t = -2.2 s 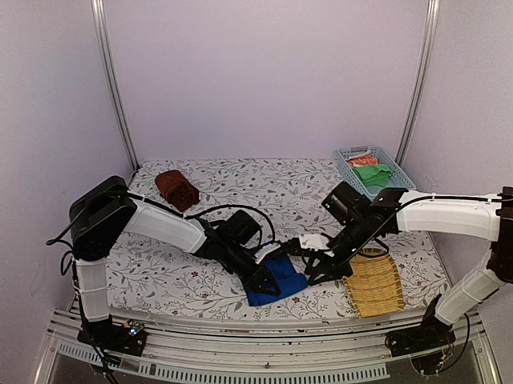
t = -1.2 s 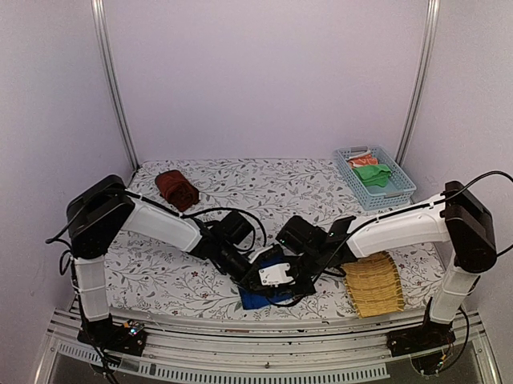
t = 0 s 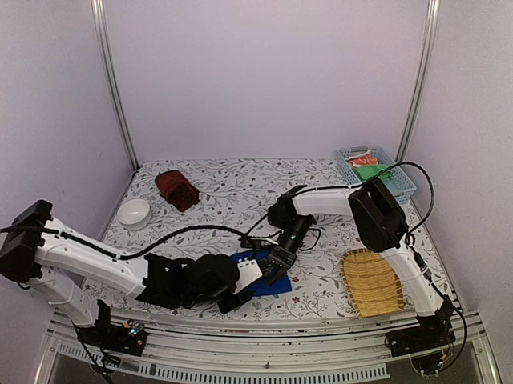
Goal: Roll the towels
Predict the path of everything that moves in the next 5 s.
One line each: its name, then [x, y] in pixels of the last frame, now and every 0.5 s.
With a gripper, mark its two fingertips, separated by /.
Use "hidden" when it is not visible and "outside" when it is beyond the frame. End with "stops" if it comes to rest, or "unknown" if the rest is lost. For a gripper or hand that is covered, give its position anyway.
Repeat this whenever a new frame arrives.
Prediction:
blue towel: [260, 274] [259, 273] [261, 274] [262, 275] [261, 277] [259, 280] [257, 281] [257, 280] [258, 281] [264, 280] [272, 279]
robot's left gripper: [246, 274]/[254, 291] [252, 282]/[256, 295] [257, 290]/[259, 294] [257, 286]/[259, 288] [258, 285]/[259, 286] [258, 285]/[260, 286] [231, 273]/[240, 282] [248, 286]/[256, 305] [252, 285]/[256, 301] [256, 289]/[259, 298] [267, 285]/[271, 291]
robot's right gripper: [267, 285]/[267, 285] [267, 285]/[267, 285] [276, 274]/[276, 272] [301, 229]/[301, 221] [283, 282]/[280, 266] [271, 287]/[269, 279] [263, 288]/[262, 285] [261, 288]/[261, 287] [263, 290]/[262, 289] [266, 290]/[265, 289] [290, 231]/[289, 226]

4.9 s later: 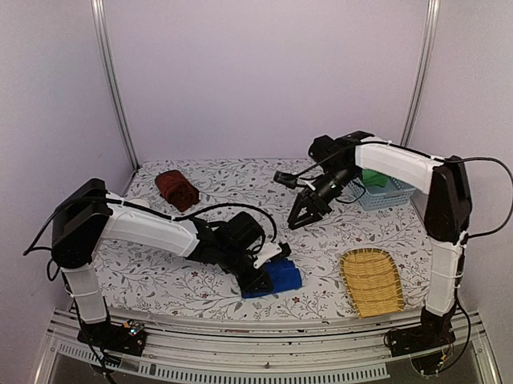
blue towel: [271, 278] [279, 286] [277, 290] [277, 290] [277, 290] [274, 290] [269, 288] stops
robot's left gripper: [267, 285]/[271, 291] [275, 292]/[277, 294] [272, 294]/[275, 296] [272, 294]/[275, 296] [272, 294]/[275, 296] [259, 287]/[271, 294] [222, 257]/[243, 270] [199, 217]/[219, 231] [242, 262]/[254, 290] [258, 275]/[264, 303] [263, 276]/[266, 297]
robot's right gripper: [290, 231]/[289, 226] [298, 272]/[296, 260] [284, 307]/[279, 291] [282, 312]/[277, 296] [285, 299]/[281, 280] [279, 298]/[276, 289] [277, 293]/[275, 286] [276, 289]/[274, 285] stops

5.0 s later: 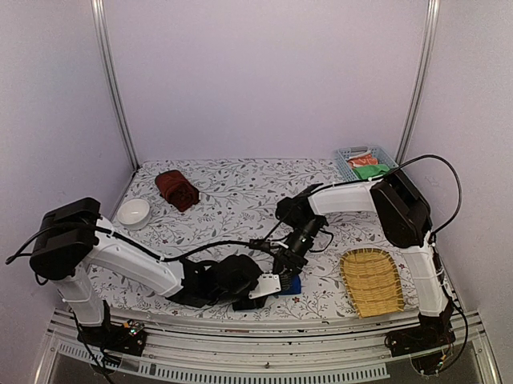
blue towel: [270, 285] [275, 283] [280, 282] [280, 282] [280, 282] [280, 283] [277, 283] [289, 270] [311, 223] [346, 178] [370, 162]
robot's left gripper: [263, 275]/[266, 297] [269, 280]/[273, 298] [271, 282]/[278, 295] [271, 282]/[278, 293] [271, 283]/[278, 294] [271, 283]/[278, 295] [254, 278]/[267, 300] [226, 249]/[243, 271] [225, 247]/[242, 267] [227, 249]/[243, 269] [230, 252]/[245, 271]
robot's right gripper: [277, 288]/[276, 284] [298, 242]/[297, 232] [327, 244]/[327, 231] [309, 280]/[307, 260] [294, 294]/[290, 274] [287, 290]/[282, 269] [278, 285]/[275, 275] [294, 271]/[292, 262] [312, 225]/[311, 215] [359, 166]/[361, 158] [381, 162]/[383, 155]

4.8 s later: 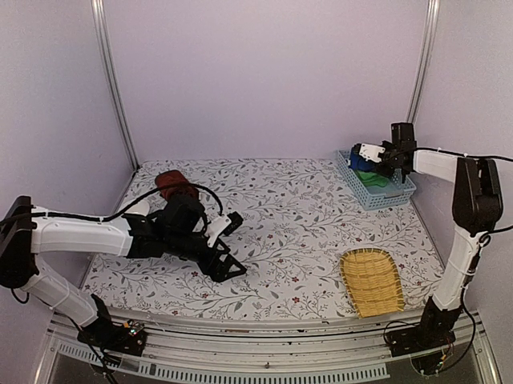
blue towel: [369, 162] [373, 162] [376, 162] [375, 169] [374, 175] [371, 176] [359, 174] [355, 166] [357, 157] [357, 167] [358, 175]
light blue plastic basket: [374, 178] [374, 178] [374, 178] [374, 178] [374, 178] [372, 180] [361, 177] [356, 175] stops
green towel: [373, 174] [373, 174] [373, 175] [373, 176] [372, 178] [370, 179] [357, 176] [351, 175] stops
orange patterned towel: [362, 160] [362, 160] [362, 160] [362, 160] [362, 160] [359, 161] [350, 159] stops
robot's left gripper: [229, 252]/[245, 271] [232, 256]/[247, 274] [232, 259]/[247, 276] [233, 261]/[247, 277] [234, 261]/[248, 277] [235, 262]/[249, 278] [236, 262]/[250, 278] [236, 263]/[250, 278] [236, 263]/[250, 278] [236, 264]/[250, 278] [236, 268]/[251, 282]
robot's right gripper: [374, 162]/[377, 155] [387, 158]/[389, 152] [382, 165]/[383, 159] [381, 177]/[382, 170] [382, 180]/[383, 173] [376, 180]/[377, 173] [354, 174]/[357, 168] [363, 171]/[365, 165] [364, 159]/[365, 152] [365, 170]/[366, 163] [361, 175]/[361, 169]

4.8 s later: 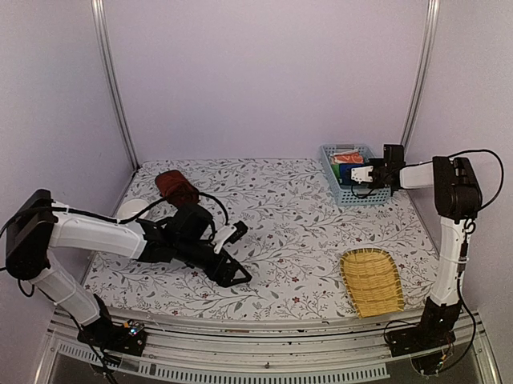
dark red towel: [177, 190] [177, 190] [177, 190] [177, 190] [177, 190] [177, 190] [177, 190] [177, 191] [178, 192] [181, 187] [188, 171]
robot's left gripper: [236, 265]/[251, 279] [240, 266]/[255, 280] [241, 265]/[256, 279] [246, 256]/[260, 270] [243, 253]/[257, 267] [244, 251]/[258, 265] [243, 250]/[257, 264] [214, 217]/[237, 228] [174, 182]/[189, 178] [181, 187]/[183, 187] [217, 120]/[217, 120]
robot's right gripper: [363, 173]/[363, 167] [361, 178]/[361, 167] [361, 188]/[361, 167] [363, 186]/[362, 162] [367, 185]/[364, 161] [366, 183]/[365, 161] [369, 186]/[367, 163] [374, 173]/[373, 149] [355, 145]/[369, 128] [344, 177]/[351, 168] [343, 166]/[349, 157]

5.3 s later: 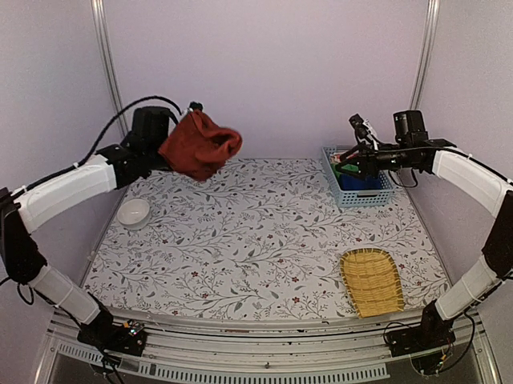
dark red towel: [199, 146] [242, 254] [243, 257] [243, 259] [242, 259] [240, 260] [240, 259] [238, 262] stops
robot's left gripper: [221, 149]/[221, 149] [221, 219]/[229, 218] [176, 228]/[190, 224] [163, 226]/[176, 221] [165, 225]/[178, 221] [167, 227]/[180, 222] [171, 230]/[184, 226] [173, 233]/[186, 229] [171, 236]/[184, 231] stops
robot's right gripper: [336, 168]/[340, 160] [303, 207]/[305, 197] [221, 264]/[222, 250] [211, 267]/[215, 255] [207, 260]/[209, 256] [205, 256]/[206, 252] [207, 252]/[210, 247] [205, 248]/[208, 243] [201, 252]/[205, 241] [208, 265]/[211, 258] [206, 251]/[206, 250]

